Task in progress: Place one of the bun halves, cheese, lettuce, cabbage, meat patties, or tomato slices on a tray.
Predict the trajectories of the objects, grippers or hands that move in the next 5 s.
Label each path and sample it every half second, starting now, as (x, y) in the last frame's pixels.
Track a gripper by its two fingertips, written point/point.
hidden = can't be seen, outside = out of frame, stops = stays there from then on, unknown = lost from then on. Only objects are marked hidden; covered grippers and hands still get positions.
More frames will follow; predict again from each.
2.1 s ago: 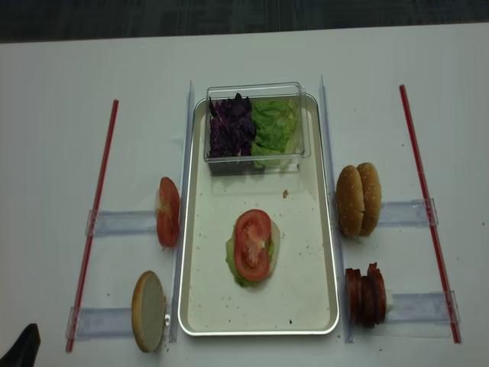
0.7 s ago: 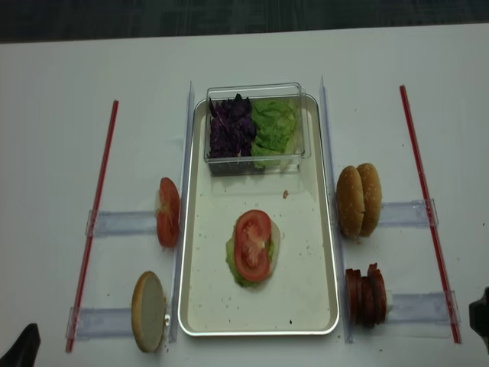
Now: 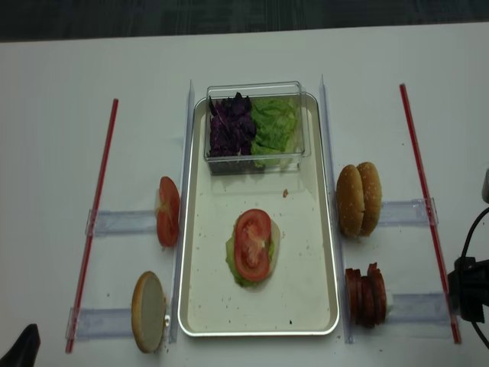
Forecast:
robot's right gripper: (485, 296)/outside (480, 256)/outside (447, 265)/outside (370, 263)/(433, 259) (310, 280)/(373, 276) (305, 281)/(362, 280) (304, 280)/(355, 279) (303, 291)/(350, 290) (308, 296)/(349, 295) (323, 296)/(348, 295) (340, 296)/(350, 296)

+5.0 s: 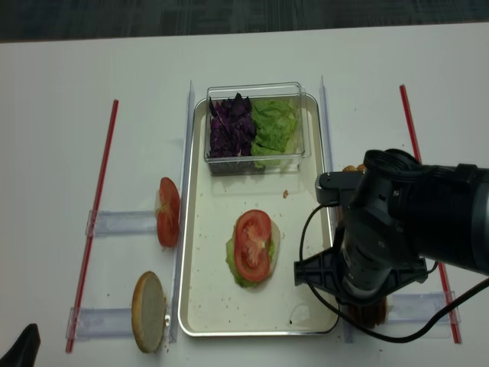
round meat slice: (358, 297) (358, 297) (361, 296) (362, 289) (363, 276) (368, 258) (368, 237) (347, 222) (313, 204) (264, 208) (247, 205)
robot's right gripper: (340, 296)/(350, 296) (341, 296)/(350, 296) (345, 290)/(355, 290) (350, 284)/(360, 284) (345, 259)/(356, 259) (360, 252)/(371, 252) (372, 232)/(381, 232) (347, 201)/(357, 201) (309, 201)/(318, 200) (233, 205)/(242, 206) (216, 203)/(224, 204)

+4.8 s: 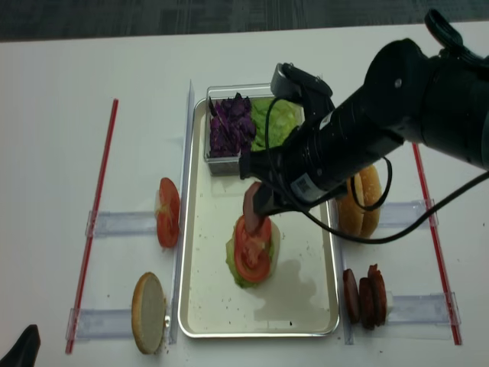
round meat slice: (253, 208) (241, 202) (240, 211) (242, 221) (244, 232) (244, 232) (249, 234) (254, 235) (256, 236) stops
robot's right gripper: (224, 206)/(232, 207) (210, 200)/(218, 201) (208, 208)/(216, 209) (212, 223)/(220, 224) (215, 230)/(222, 231) (215, 229)/(222, 230) (204, 227)/(233, 231) (199, 228)/(243, 234) (204, 232)/(252, 237) (196, 226)/(245, 232) (185, 191)/(238, 196)

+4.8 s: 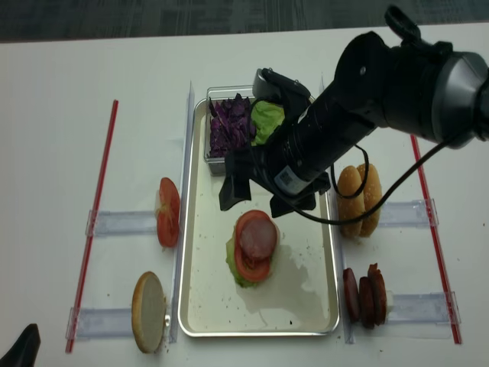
robot's right gripper: (187, 203)/(239, 208) (183, 170)/(239, 174) (214, 158)/(269, 161) (360, 131)/(414, 134) (427, 128)/(484, 126) (427, 126)/(485, 125) (431, 142)/outside (464, 174)/outside outside outside outside

